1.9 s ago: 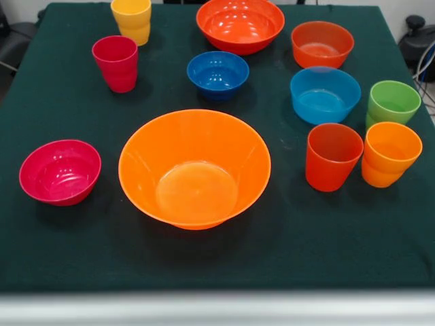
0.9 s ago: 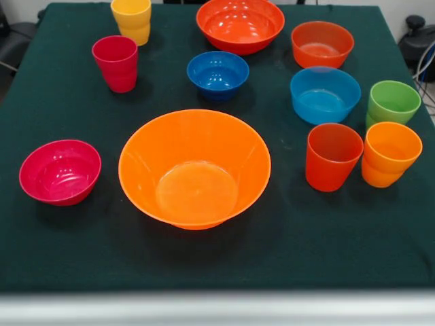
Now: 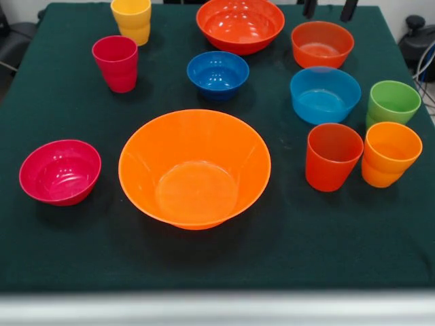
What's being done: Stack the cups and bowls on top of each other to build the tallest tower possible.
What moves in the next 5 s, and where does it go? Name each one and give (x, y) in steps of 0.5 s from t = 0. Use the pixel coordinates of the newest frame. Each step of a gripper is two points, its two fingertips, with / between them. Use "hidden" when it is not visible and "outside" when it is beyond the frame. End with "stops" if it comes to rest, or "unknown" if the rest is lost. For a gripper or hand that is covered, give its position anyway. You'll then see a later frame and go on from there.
gripper: (343, 23)/(315, 20) (324, 44)/(297, 41) (311, 63)/(284, 60) (304, 81)/(278, 78) (303, 96)/(277, 93) (316, 110)/(289, 107) (342, 121)/(314, 119) (350, 129)/(323, 127) (340, 134)/(314, 132) (335, 136)/(309, 134) (335, 136)/(309, 134)

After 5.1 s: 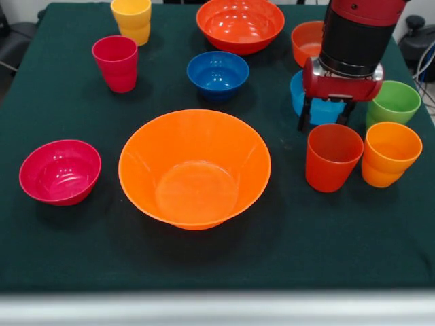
translucent red-orange cup: (333, 157) (334, 157) (334, 158) (334, 158) (334, 158) (334, 158) (334, 158) (324, 149) (334, 147) (339, 148) (339, 148)
gripper: (335, 136)/(310, 134) (344, 131)/(316, 129) (350, 125)/(321, 123) (346, 131)/(316, 129) (336, 136)/(305, 133) (329, 140)/(299, 136) (320, 147)/(293, 144) (314, 152)/(288, 149) (311, 151)/(307, 151) (318, 153)/(318, 153) (317, 153)/(317, 153)

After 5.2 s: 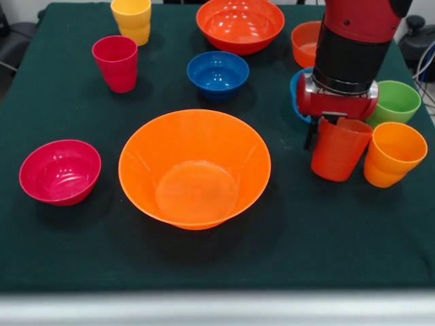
translucent red-orange cup: (339, 148) (338, 141) (322, 128) (304, 115) (294, 119) (281, 125) (273, 128) (254, 134) (233, 138) (225, 148) (234, 155)
gripper: (317, 153)/(317, 153) (315, 147)/(315, 147) (298, 134)/(298, 134) (278, 121)/(278, 121) (270, 123)/(270, 123) (257, 128)/(257, 128) (250, 132)/(250, 132) (233, 138)/(233, 138) (210, 142)/(210, 142) (201, 151)/(201, 151) (213, 160)/(213, 160)

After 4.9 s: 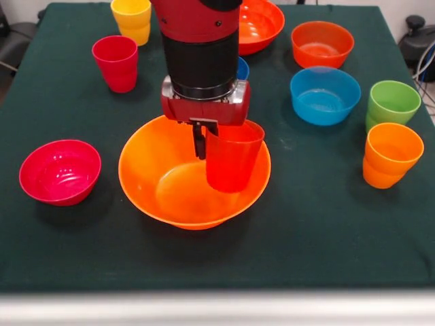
translucent red-orange cup: (234, 155) (233, 157) (214, 160) (212, 164) (206, 171) stops
gripper: (210, 159)/(210, 159) (215, 159)/(215, 159) (199, 165)/(199, 165) (194, 169)/(194, 169) (193, 169)/(192, 168) (205, 170)/(178, 167) (206, 170)/(179, 168) (203, 164)/(176, 162) (204, 157)/(175, 154) (216, 146)/(186, 144) (249, 140)/(218, 139)

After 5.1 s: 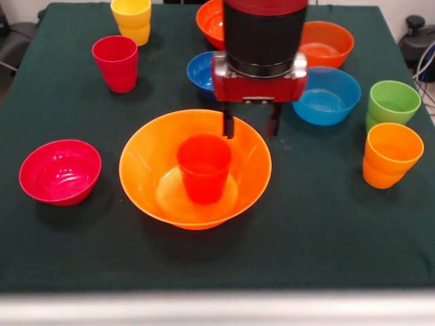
gripper: (266, 139)/(234, 138) (307, 135)/(276, 136) (317, 128)/(287, 129) (299, 120)/(271, 121) (278, 98)/(253, 98) (264, 75)/(240, 74) (251, 73)/(227, 71) (249, 75)/(226, 73) (254, 74)/(230, 72) (250, 78)/(227, 76) (247, 87)/(224, 85)

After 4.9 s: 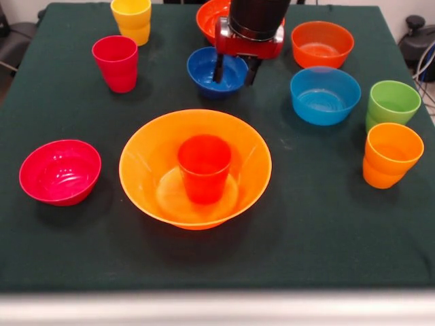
small dark blue bowl: (217, 73) (215, 72) (208, 73) stops
gripper: (247, 86)/(224, 84) (248, 87)/(226, 85) (251, 87)/(228, 84) (255, 86)/(231, 84) (262, 83)/(237, 80) (277, 84)/(252, 82) (288, 86)/(263, 84) (291, 86)/(266, 84) (302, 89)/(276, 87) (308, 89)/(282, 88) (306, 91)/(281, 90)

